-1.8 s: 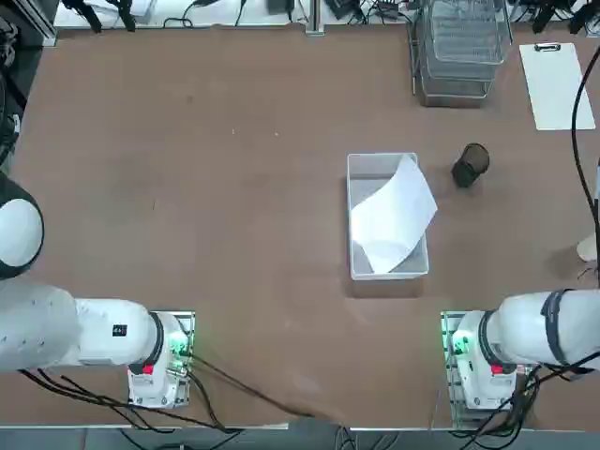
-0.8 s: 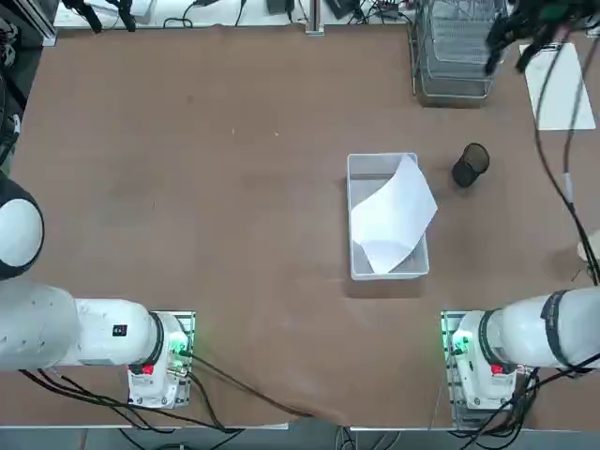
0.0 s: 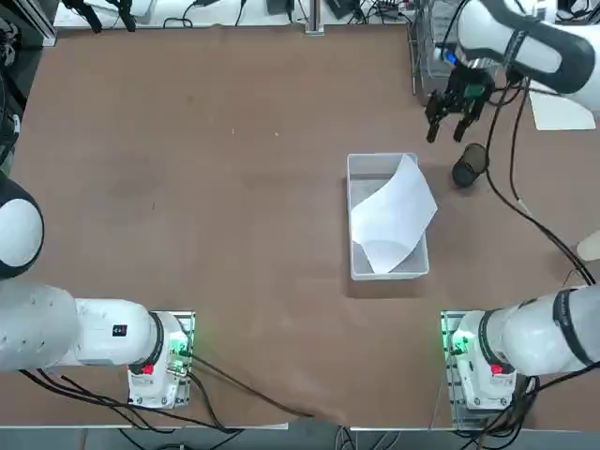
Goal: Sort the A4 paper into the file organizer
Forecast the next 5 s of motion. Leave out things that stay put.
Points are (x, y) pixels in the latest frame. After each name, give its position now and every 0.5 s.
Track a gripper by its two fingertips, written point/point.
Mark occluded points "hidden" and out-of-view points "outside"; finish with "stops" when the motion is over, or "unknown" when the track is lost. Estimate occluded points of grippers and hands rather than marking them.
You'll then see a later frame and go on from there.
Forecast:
white A4 paper sheet: (394, 216) (394, 216) (394, 216) (394, 216) (394, 216) (400, 209) (408, 200) (428, 158) (465, 87) (488, 45) (498, 17)
right gripper: (430, 142)/(457, 141) (417, 175)/(442, 173) (418, 187)/(442, 184) (419, 196)/(440, 193) (422, 198)/(436, 196) (427, 186)/(437, 185) (434, 171)/(439, 169) (459, 129)/(463, 127) (504, 62)/(508, 62) outside outside

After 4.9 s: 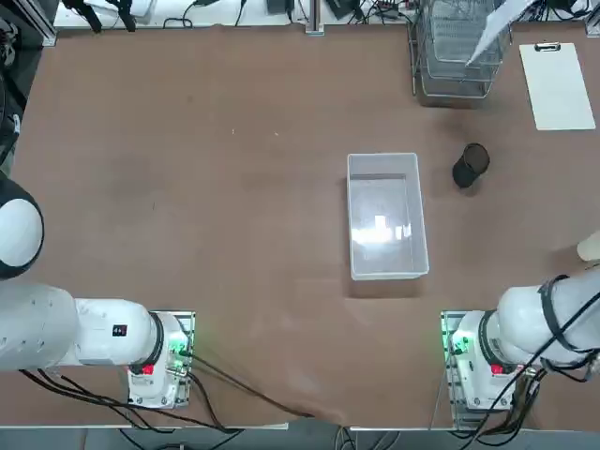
white A4 paper sheet: (502, 19) (489, 12) (476, 6) (471, 4) (471, 8) (472, 12) (474, 16) (471, 37) (471, 35) (468, 25) (463, 17)
right gripper: outside outside outside outside outside outside outside (502, 18)/(503, 22) (503, 24)/(505, 28) (498, 18)/(499, 22) (490, 15)/(491, 20)

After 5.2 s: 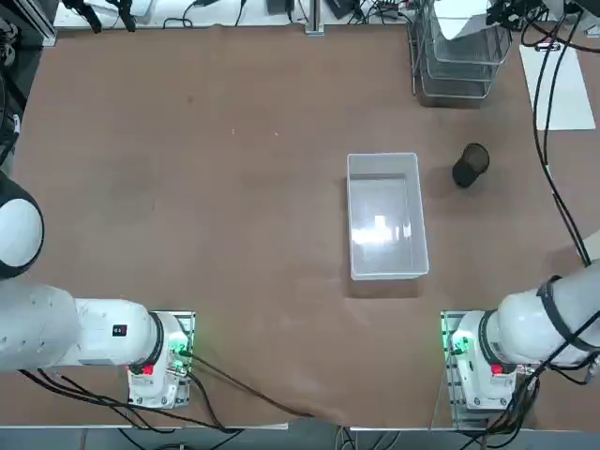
white A4 paper sheet: (461, 14) (460, 9) (460, 8) (459, 6) (460, 6) (464, 23) (465, 28) stops
right gripper: (487, 15)/(487, 20) (479, 15)/(480, 20) (475, 14)/(476, 19) (468, 16)/(468, 21) (465, 15)/(462, 30) (468, 13)/(470, 43) (479, 8)/(494, 36) (501, 10)/(526, 26) (516, 15)/(545, 24) (527, 21)/(560, 23) (527, 23)/(561, 23)

